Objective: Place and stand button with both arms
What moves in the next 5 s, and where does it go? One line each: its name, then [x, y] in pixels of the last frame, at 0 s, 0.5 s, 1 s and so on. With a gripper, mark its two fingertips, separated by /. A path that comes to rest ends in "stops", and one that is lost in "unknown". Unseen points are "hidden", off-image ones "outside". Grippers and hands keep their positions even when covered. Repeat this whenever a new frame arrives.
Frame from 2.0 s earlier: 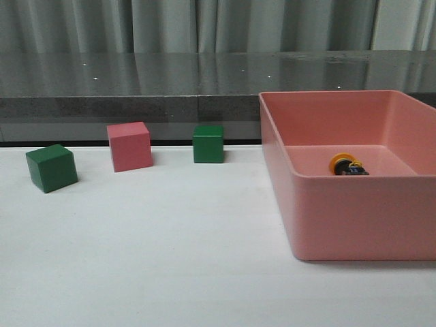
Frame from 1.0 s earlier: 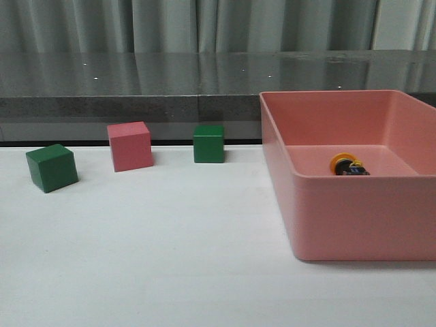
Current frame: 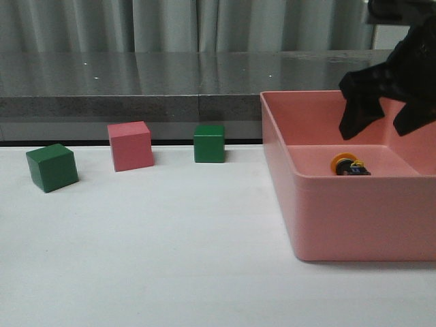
yellow-capped push button: [350, 168] [315, 118] [280, 68] [166, 74] [146, 186] [140, 206] stops
robot's right gripper: [350, 129]/[393, 128] [336, 177]/[377, 174] [323, 139]/[342, 138] [171, 86]/[179, 74] [151, 195]/[154, 179] [145, 219]/[151, 198] [136, 114]/[153, 97] outside outside outside outside

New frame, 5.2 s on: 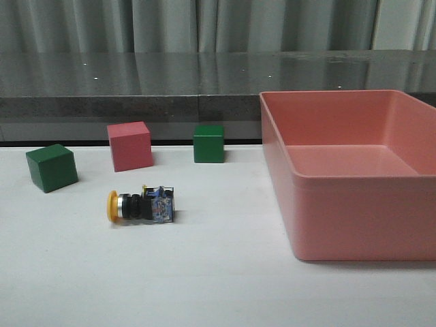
yellow-capped push button: [140, 206] [140, 206] [140, 206] [140, 206] [140, 206] [140, 206] [140, 206] [138, 213] [113, 155] [110, 154] [113, 171]
robot's left gripper: outside outside/[2, 57] [87, 37]/[93, 25] [117, 78]/[118, 74] [119, 84]/[115, 93] [129, 159]/[124, 169] [132, 195]/[126, 210] [136, 217]/[132, 225] [94, 137]/[88, 146] [105, 132]/[96, 147] [109, 170]/[101, 186]

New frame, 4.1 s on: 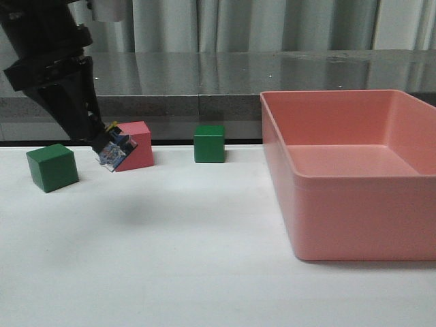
yellow-capped push button: [107, 140] [111, 157] [114, 174] [118, 191] stops
robot's left gripper: [92, 129]/[85, 139] [108, 140]/[100, 156] [109, 170]/[101, 187] [116, 163]/[102, 194] [110, 89]/[108, 117] outside outside stops

